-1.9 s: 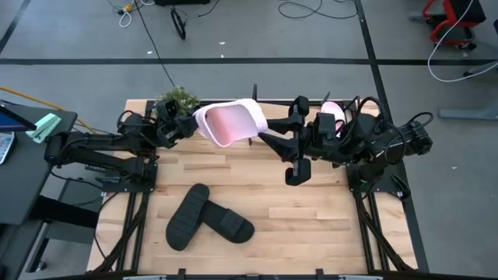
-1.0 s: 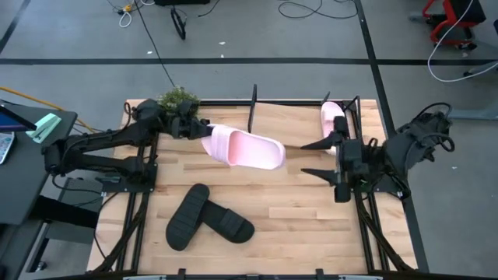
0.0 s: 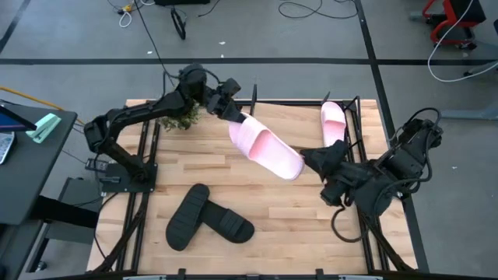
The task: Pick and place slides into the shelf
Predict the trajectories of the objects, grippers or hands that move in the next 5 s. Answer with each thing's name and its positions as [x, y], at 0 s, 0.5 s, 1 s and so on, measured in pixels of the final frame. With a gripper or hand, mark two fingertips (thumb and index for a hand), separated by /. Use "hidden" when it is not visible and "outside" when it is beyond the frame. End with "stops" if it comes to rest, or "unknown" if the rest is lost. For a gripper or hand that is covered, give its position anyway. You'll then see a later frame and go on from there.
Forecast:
pink slide: [266, 145] [261, 130] [263, 133] [265, 137] [262, 133] [266, 124] [281, 116] [297, 108] [310, 103] [314, 111] [313, 114]
robot's left gripper: [249, 122]/[248, 121] [247, 111]/[246, 110] [248, 112]/[247, 112] [250, 117]/[250, 116] [252, 110]/[251, 109] [248, 94]/[245, 94] [236, 75]/[233, 73] [238, 71]/[235, 69] [246, 93]/[240, 93] [252, 114]/[244, 115] [259, 124]/[252, 126]
robot's right gripper: [302, 159]/[301, 151] [295, 152]/[291, 144] [300, 155]/[294, 148] [294, 152]/[290, 147] [289, 150]/[288, 147] [290, 145]/[289, 143] [297, 132]/[296, 129] [308, 116]/[309, 113] [311, 107]/[311, 104] [316, 117]/[317, 114] [314, 118]/[315, 115]

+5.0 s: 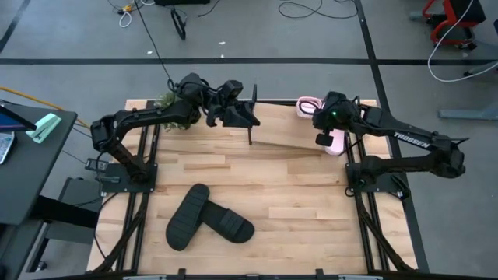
pink slide: [313, 114] [314, 115] [314, 118] [314, 121] [313, 125] [312, 128] stops
robot's left gripper: [259, 124]/[252, 126] [262, 127]/[256, 129] [263, 126]/[256, 128] [262, 126]/[257, 128] [263, 127]/[257, 129] [263, 127]/[258, 129] [263, 126]/[258, 129] [265, 132]/[262, 134] [262, 140]/[261, 141] [266, 145]/[265, 146] [251, 184]/[251, 184]
robot's right gripper: [314, 118]/[315, 115] [315, 119]/[316, 117] [317, 121]/[317, 118] [318, 128]/[318, 125] [319, 145]/[319, 143] [318, 149]/[318, 144] [318, 154]/[318, 143] [315, 145]/[316, 140] [307, 170]/[307, 170] [306, 161]/[306, 161] [307, 157]/[307, 157]

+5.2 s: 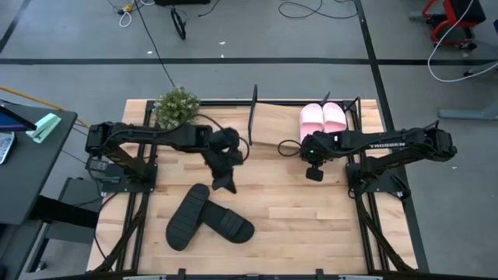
black slide: [223, 220] [223, 220] [223, 220] [223, 220] [223, 220] [223, 220] [223, 220] [223, 220] [223, 220] [228, 224] [257, 212]
robot's left gripper: [235, 194]/[235, 194] [219, 204]/[219, 205] [220, 203]/[220, 204] [218, 210]/[219, 212] [213, 218]/[214, 220] [211, 215]/[212, 216] [215, 218]/[216, 219] [211, 225]/[211, 226] [211, 223]/[212, 223] [213, 219]/[213, 220] [215, 213]/[215, 214]
robot's right gripper: [306, 160]/[306, 160] [305, 162]/[306, 162] [302, 172]/[303, 170] [293, 182]/[293, 180] [294, 191]/[294, 188] [274, 214]/[276, 212] [254, 236]/[261, 235] [247, 234]/[256, 232] [245, 229]/[254, 229] [248, 226]/[249, 226] [281, 207]/[282, 205]

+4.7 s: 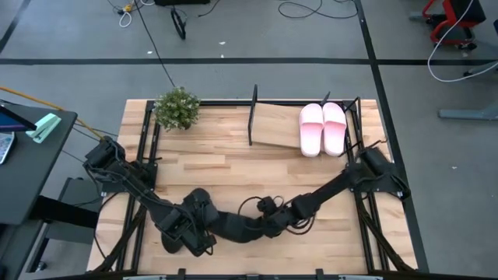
black slide: [230, 226] [275, 203] [280, 163] [292, 135] [296, 129] [297, 129] [297, 129] [296, 131] [293, 133] [290, 129] [287, 126]
robot's left gripper: [213, 217]/[213, 218] [216, 210]/[217, 211] [224, 193]/[224, 194] [228, 171]/[229, 171] [231, 158]/[231, 158] [230, 144]/[230, 145] [229, 132]/[230, 133] [233, 129]/[233, 130] stops
robot's right gripper: [254, 227]/[255, 226] [300, 192]/[301, 191] [306, 147]/[307, 145] [306, 118]/[305, 116] [307, 108]/[306, 106] [304, 111]/[303, 110] [304, 110]/[304, 108] [306, 107]/[305, 106] [298, 109]/[297, 108] [296, 101]/[295, 100] [290, 98]/[290, 97]

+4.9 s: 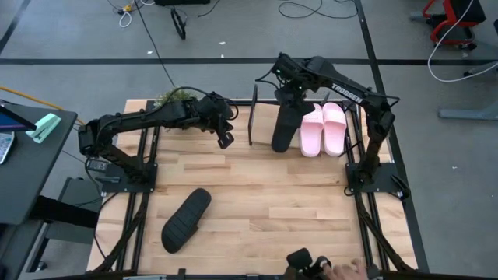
human hand: [321, 278]/[324, 264] [316, 263]/[316, 249] [315, 255]/[313, 241] [316, 252]/[314, 239] [316, 251]/[313, 237] [315, 252]/[312, 237] [315, 252]/[312, 235] [316, 252]/[314, 232] [303, 271]/[301, 256] outside outside
robot's left gripper: [233, 128]/[233, 128] [233, 128]/[233, 128] [233, 127]/[233, 128] [232, 127]/[233, 128] [233, 127]/[233, 128] [233, 128]/[233, 128] [233, 127]/[233, 128] [232, 127]/[233, 128] [233, 127]/[233, 128] [231, 129]/[231, 129] [225, 146]/[226, 146]
robot's right gripper: [292, 98]/[291, 96] [289, 99]/[288, 97] [285, 98]/[285, 97] [288, 97]/[287, 95] [287, 97]/[286, 95] [288, 100]/[286, 96] [286, 102]/[285, 97] [288, 100]/[286, 94] [274, 109]/[273, 106] [277, 128]/[277, 128] [284, 134]/[284, 133]

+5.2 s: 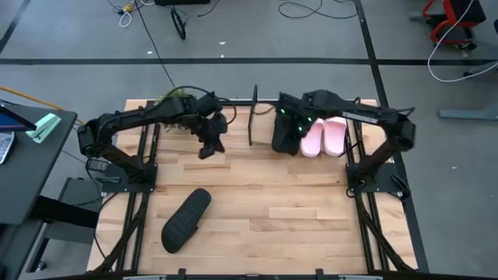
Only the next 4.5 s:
robot's left gripper: [224, 151]/[224, 151] [210, 172]/[210, 172] [209, 187]/[209, 187] [211, 184]/[209, 186] [209, 187]/[206, 191] [209, 189]/[207, 193] [211, 189]/[207, 196] [210, 194]/[204, 200] [211, 193]/[206, 199] [207, 196]/[203, 200]
robot's right gripper: [287, 143]/[287, 143] [283, 195]/[284, 194] [281, 212]/[281, 210] [280, 221]/[281, 219] [278, 220]/[278, 218] [275, 222]/[276, 220] stops

